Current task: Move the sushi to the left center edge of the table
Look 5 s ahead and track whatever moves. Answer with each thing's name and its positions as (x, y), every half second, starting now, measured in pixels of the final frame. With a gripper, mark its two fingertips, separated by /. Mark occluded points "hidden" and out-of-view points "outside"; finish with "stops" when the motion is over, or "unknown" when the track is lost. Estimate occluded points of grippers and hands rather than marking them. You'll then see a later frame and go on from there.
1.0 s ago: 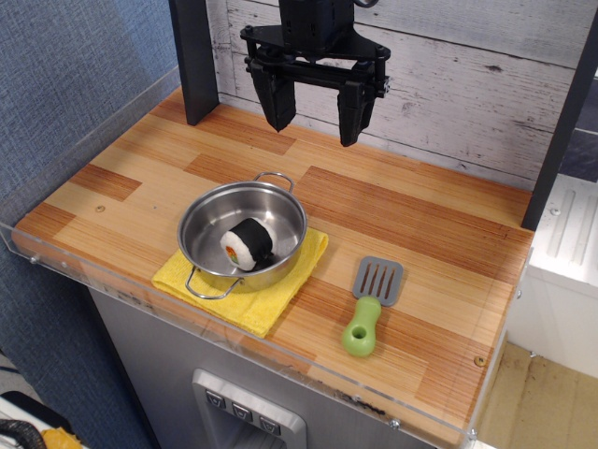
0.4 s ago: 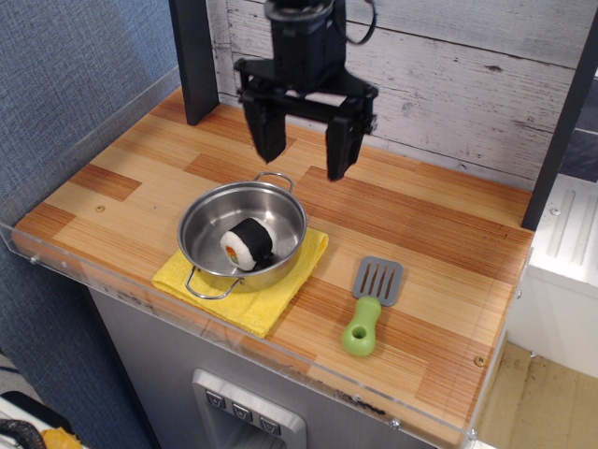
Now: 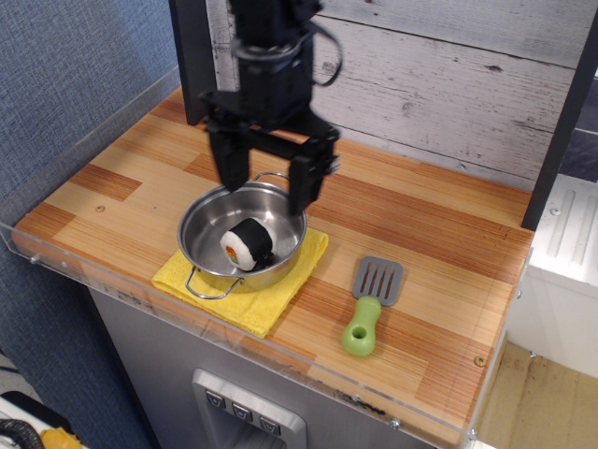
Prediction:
toy sushi roll: (248, 243) (248, 243) (248, 243) (248, 244) (249, 244) (240, 242) (243, 233) (199, 173) (136, 178) (136, 158) (136, 138)
black robot gripper: (234, 190)/(297, 213) (237, 216)/(292, 239) (234, 232)/(282, 255) (230, 234)/(279, 258) (226, 237)/(274, 262) (223, 243)/(258, 258) (225, 235)/(261, 251) (176, 176)/(216, 192) (113, 181)/(155, 195) (114, 161)/(153, 175) (116, 142)/(151, 155)

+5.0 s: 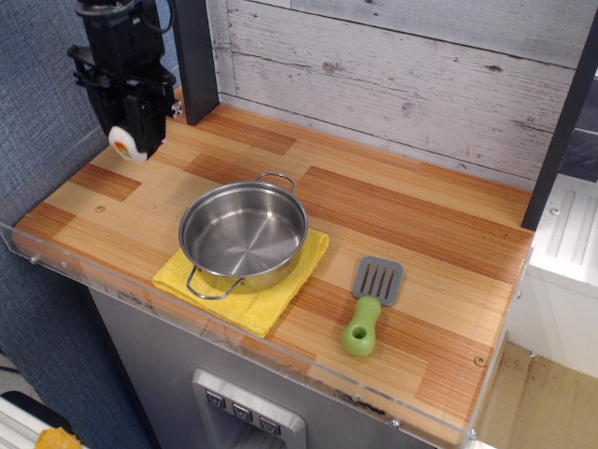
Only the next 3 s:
toy sushi roll: (136, 138) (126, 148) (117, 158) (117, 175) stops
black robot gripper: (116, 142)/(151, 155) (107, 152)/(142, 164) (98, 161)/(132, 173) (87, 156)/(133, 169) (93, 136)/(144, 154) (121, 120)/(179, 140) (157, 109)/(221, 132)

